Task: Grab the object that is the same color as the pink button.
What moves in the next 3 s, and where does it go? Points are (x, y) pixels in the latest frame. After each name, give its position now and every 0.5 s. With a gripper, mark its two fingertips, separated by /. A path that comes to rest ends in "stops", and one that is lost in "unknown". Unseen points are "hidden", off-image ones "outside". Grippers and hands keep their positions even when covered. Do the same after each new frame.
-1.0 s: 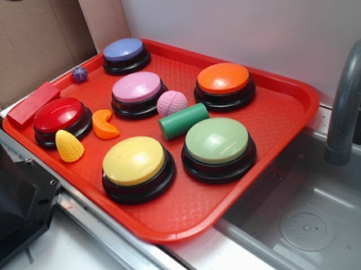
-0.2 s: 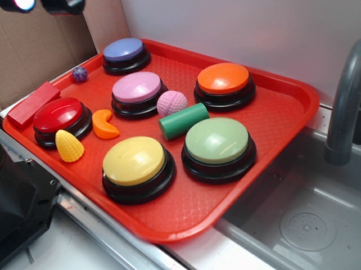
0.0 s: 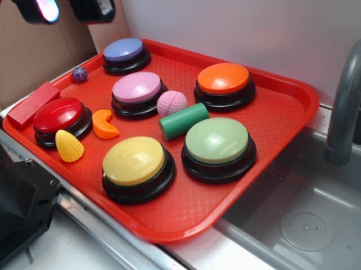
pink dimpled ball: (172, 105) (172, 105) (172, 105) (170, 105) (168, 106) (150, 82) (120, 43)
robot's right gripper: (58, 25)/(100, 24) (119, 66)/(166, 56) (154, 102)/(199, 90) (162, 116)/(203, 104) (165, 119)/(193, 111) (153, 96)/(178, 94) (115, 44)/(135, 48)

